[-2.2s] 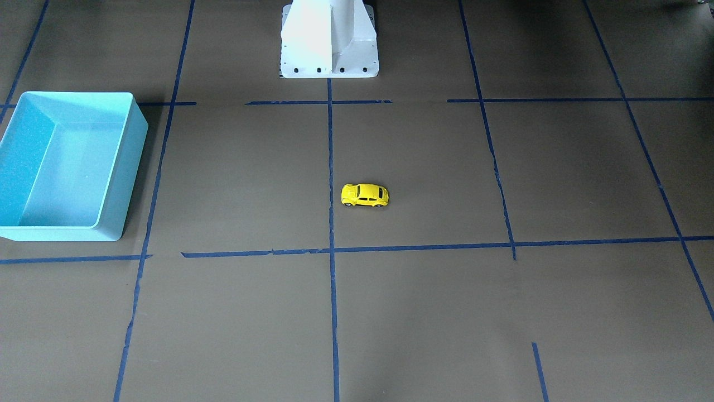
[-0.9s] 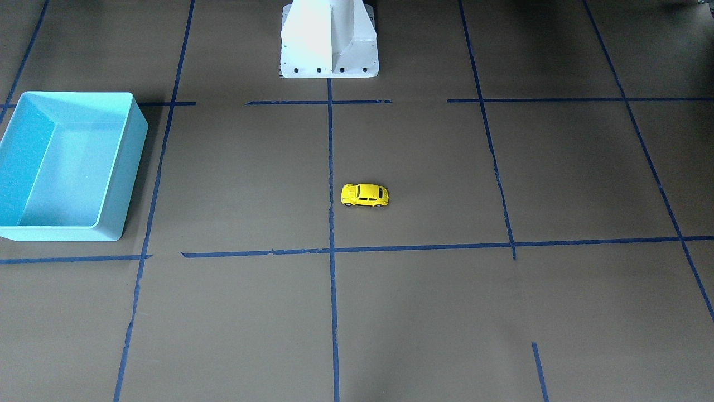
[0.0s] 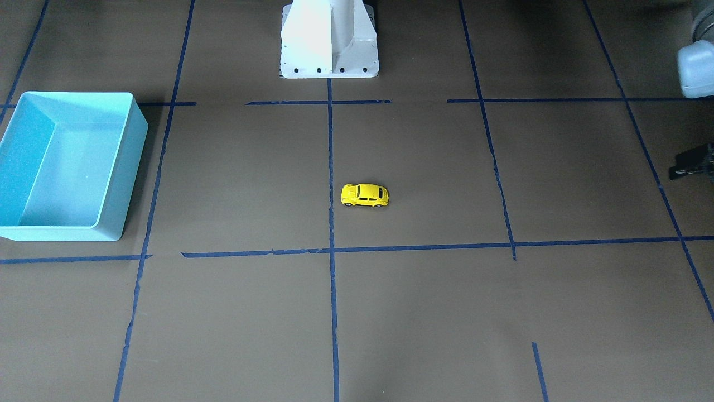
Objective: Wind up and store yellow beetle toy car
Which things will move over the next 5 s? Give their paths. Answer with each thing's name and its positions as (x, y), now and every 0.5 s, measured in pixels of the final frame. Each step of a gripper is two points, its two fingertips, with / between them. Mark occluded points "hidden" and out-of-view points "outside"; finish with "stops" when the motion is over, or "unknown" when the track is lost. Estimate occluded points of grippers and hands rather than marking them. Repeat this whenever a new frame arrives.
robot's left gripper: outside/(674, 174) (600, 204)/(557, 177) (481, 198)/(465, 161) (426, 185)/(420, 150) (397, 199)/(393, 163) (374, 205)/(371, 169) (372, 204)/(369, 169) (372, 213)/(369, 178) (367, 213)/(365, 179) (365, 210)/(363, 181) (362, 206)/(361, 186)

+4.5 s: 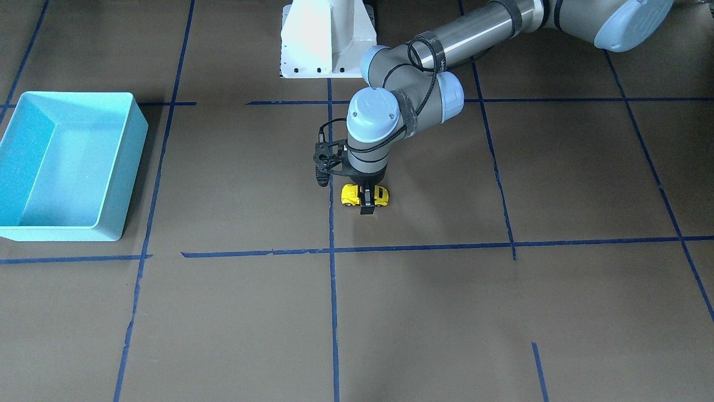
robot's left gripper: (365, 210)/(363, 181) (362, 206)/(361, 186) (361, 204)/(360, 187) (361, 202)/(361, 186) (364, 204)/(364, 188) (363, 204)/(363, 188) (360, 205)/(360, 189) (359, 205)/(359, 189) (363, 206)/(363, 190) (370, 206)/(370, 190) (396, 208)/(396, 191)

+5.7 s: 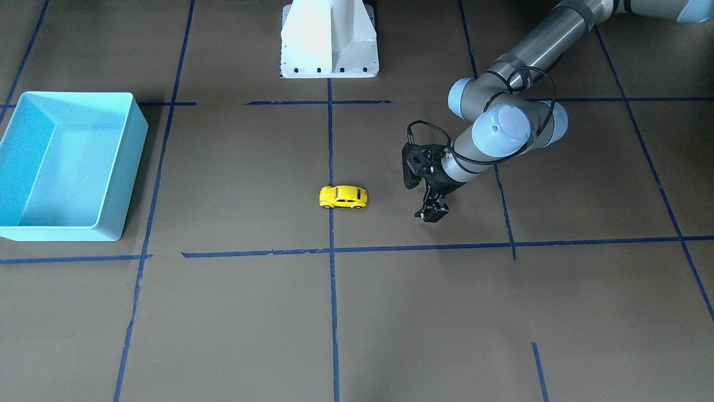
yellow beetle toy car: (344, 197) (257, 195) (169, 193) (163, 193) stops
robot's left gripper: (417, 215)/(415, 180) (428, 216)/(424, 180) (461, 212)/(449, 173) (528, 206)/(504, 168) (626, 206)/(586, 174) outside/(674, 181) outside outside outside outside outside
robot's right gripper: outside outside outside outside outside outside (51, 161)/outside (133, 157)/(90, 186) (160, 154)/(134, 188) (152, 160)/(137, 191) (164, 172)/(152, 206)

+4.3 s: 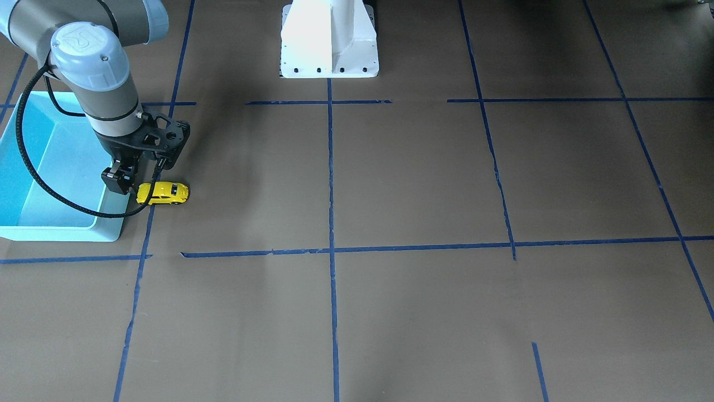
yellow beetle toy car: (163, 193) (163, 193) (163, 193) (163, 193) (159, 193) (155, 192) (148, 190) (137, 187) (115, 178) (84, 167) (68, 167)
robot's right gripper: (153, 159)/(136, 190) (159, 168)/(146, 203) (171, 171)/(161, 206) (171, 171)/(164, 205) (167, 178)/(163, 203) (166, 182)/(162, 202) (147, 182)/(142, 200) (145, 177)/(138, 196) (119, 168)/(110, 188) (80, 154)/(72, 173) (64, 154)/(56, 173)

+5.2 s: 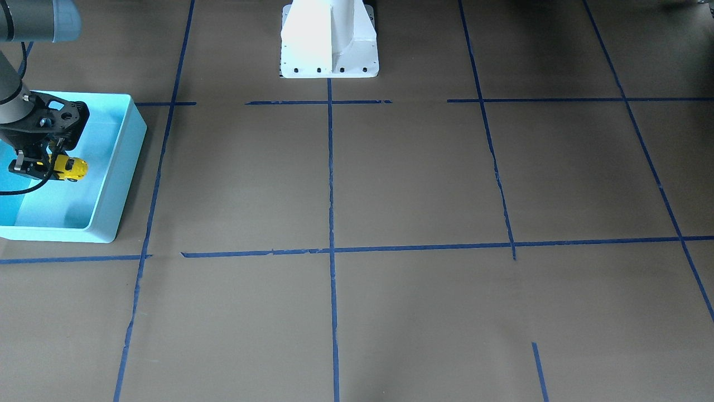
yellow beetle toy car: (61, 166) (64, 174) (67, 181) (79, 189) (90, 195) stops
robot's right gripper: (64, 159)/(56, 177) (66, 172)/(59, 190) (71, 175)/(63, 193) (80, 175)/(73, 195) (91, 163)/(77, 198) (67, 164)/(45, 201) outside outside outside outside outside

